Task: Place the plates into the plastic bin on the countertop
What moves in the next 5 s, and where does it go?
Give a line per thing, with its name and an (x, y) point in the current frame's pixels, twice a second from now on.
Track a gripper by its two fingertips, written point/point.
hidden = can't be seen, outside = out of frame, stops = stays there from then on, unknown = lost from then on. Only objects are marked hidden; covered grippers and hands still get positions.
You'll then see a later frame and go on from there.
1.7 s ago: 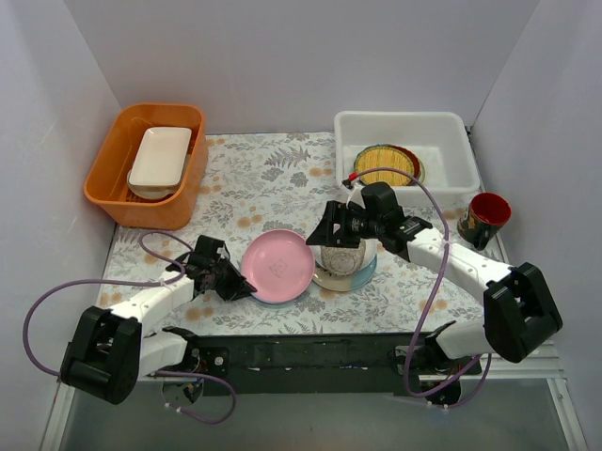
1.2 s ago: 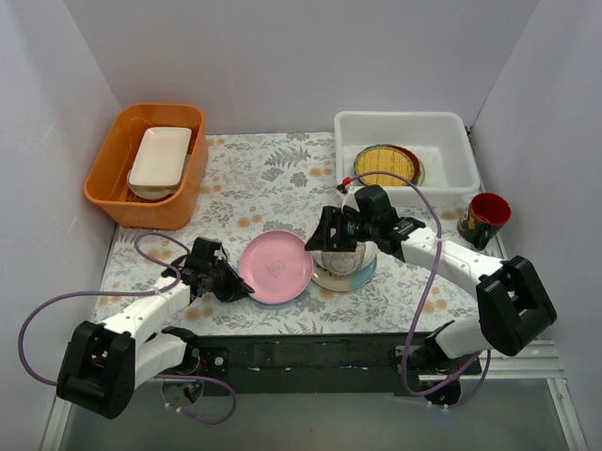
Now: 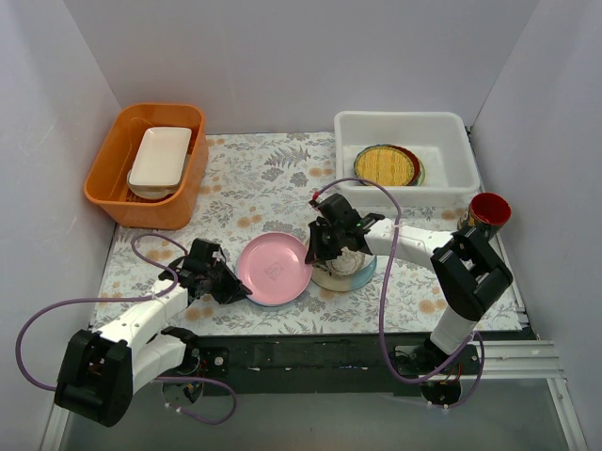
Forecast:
pink plate: (274, 269) (275, 265) (276, 263) (277, 262) (274, 255) (274, 252) (288, 239) (315, 205) (335, 176) (350, 168) (363, 162)
robot's left gripper: (249, 293)/(250, 292) (249, 290)/(251, 288) (239, 296)/(260, 275) (237, 290)/(259, 268) (238, 279)/(260, 257) (234, 274)/(257, 252) (234, 273)/(256, 252) (237, 274)/(259, 253) (237, 280)/(260, 260) stops
robot's right gripper: (308, 260)/(308, 260) (309, 258)/(309, 258) (309, 257)/(309, 257) (309, 255)/(309, 255) (306, 248)/(306, 248) (307, 246)/(307, 246) (322, 236)/(322, 236) (351, 207)/(351, 207) (370, 181)/(370, 181) (384, 175)/(384, 175) (395, 169)/(395, 169)

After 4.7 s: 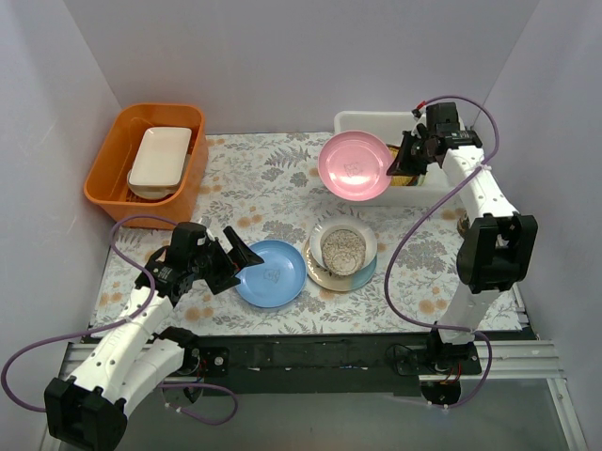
pink plate: (356, 165) (369, 159) (390, 153) (393, 147) (393, 148) (392, 153) (386, 160) (382, 165) stops
robot's left gripper: (240, 280)/(262, 260) (241, 280)/(264, 261) (242, 281)/(265, 262) (242, 281)/(265, 263) (242, 282)/(266, 263) (242, 282)/(266, 264) (242, 282)/(266, 264) (242, 282)/(266, 264) (239, 287)/(262, 266) (234, 295)/(257, 274) (237, 294)/(254, 279)
robot's right gripper: (389, 173)/(389, 173) (401, 168)/(401, 168) (420, 166)/(420, 166) (424, 161)/(424, 161) (423, 162)/(423, 162) (421, 169)/(421, 169) (414, 176)/(414, 176) (406, 178)/(416, 185) (411, 145)/(433, 157) (408, 136)/(430, 148) (386, 149)/(408, 158)

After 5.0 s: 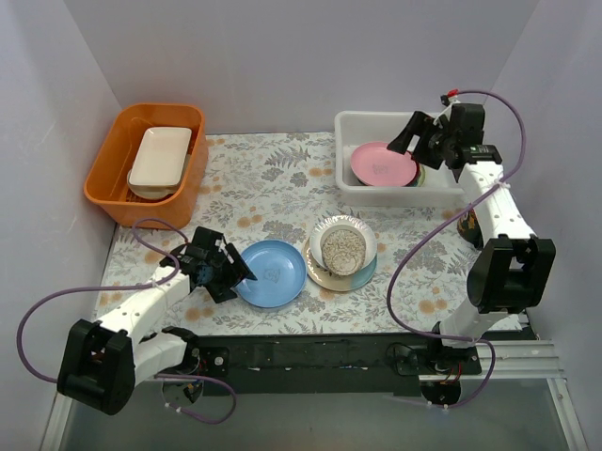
blue plate: (270, 273) (273, 273) (275, 271) (273, 267) (274, 261) (274, 255) (275, 250) (275, 248) (278, 253) (281, 257) (283, 257)
robot's left gripper: (236, 294)/(254, 278) (248, 294)/(250, 293) (249, 292)/(250, 291) (246, 289)/(247, 288) (247, 276)/(248, 275) (247, 276)/(249, 275) (249, 273)/(250, 272) (249, 272)/(250, 271) (245, 275)/(254, 267) (236, 279)/(260, 258) (236, 280)/(259, 259)
robot's right gripper: (388, 147)/(410, 157) (366, 175)/(388, 182) (349, 196)/(370, 201) (331, 213)/(352, 216) (312, 231)/(333, 232) (298, 241)/(319, 241) (299, 245)/(316, 245) (306, 250)/(306, 250) (309, 254)/(309, 254) (311, 256)/(311, 256) (313, 257)/(313, 257)

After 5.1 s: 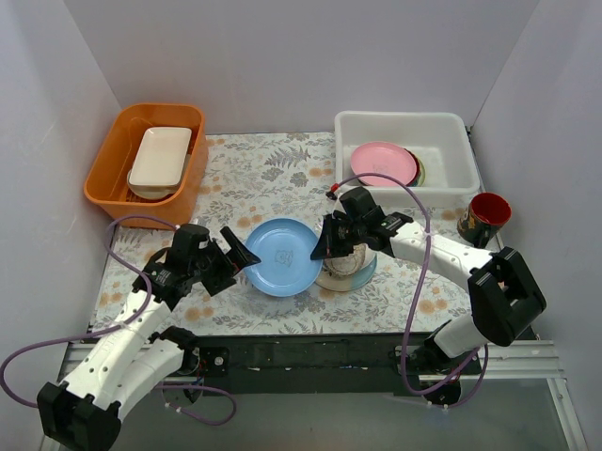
blue plate: (283, 257) (295, 228) (321, 190) (344, 157) (366, 145) (371, 148) (376, 150) (381, 153) (381, 155) (383, 160) (385, 163)
robot's left gripper: (235, 280)/(259, 259) (235, 281)/(259, 260) (238, 286)/(261, 266) (239, 294)/(262, 274) (242, 294)/(264, 274) (241, 295)/(264, 275) stops
robot's right gripper: (313, 256)/(313, 256) (324, 228)/(324, 228) (352, 200)/(352, 200) (374, 169)/(374, 169) (395, 157)/(395, 157) (399, 162)/(399, 162) (403, 166)/(403, 166) (406, 168)/(406, 168) (407, 170)/(407, 170) (406, 171)/(408, 172) (398, 170)/(417, 181)

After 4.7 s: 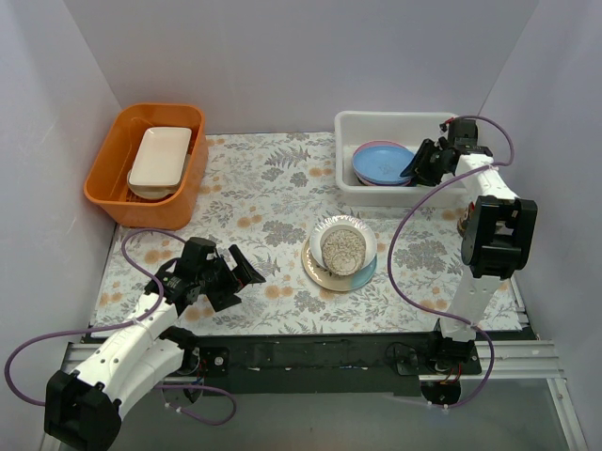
robot's right gripper: (402, 175)/(411, 180) (400, 164)/(421, 176) (400, 161)/(420, 173) (379, 182)/(400, 191) (367, 220)/(386, 228) (360, 245)/(376, 252) (356, 258)/(368, 263) (354, 263)/(365, 267) (355, 264)/(358, 265) stops

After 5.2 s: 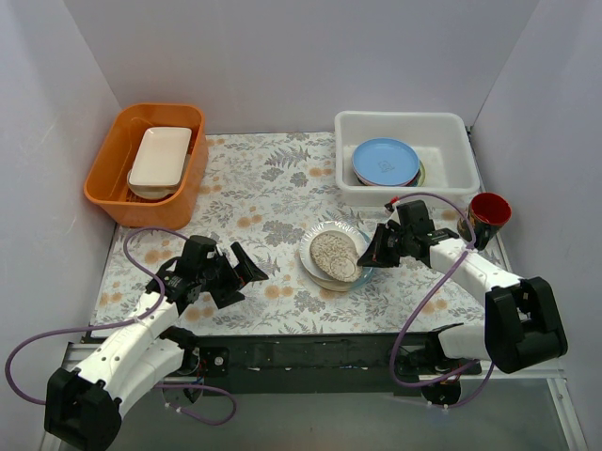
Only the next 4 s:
small speckled oval plate: (336, 257) (337, 256) (336, 241) (331, 220) (337, 201) (354, 180) (370, 171) (378, 163) (383, 160)
robot's right gripper: (359, 262)/(359, 262) (361, 259)/(361, 259) (360, 245)/(360, 245) (356, 224)/(356, 224) (361, 204)/(361, 204) (375, 187)/(375, 187) (392, 179)/(392, 179) (399, 172)/(399, 172) (404, 168)/(404, 168)

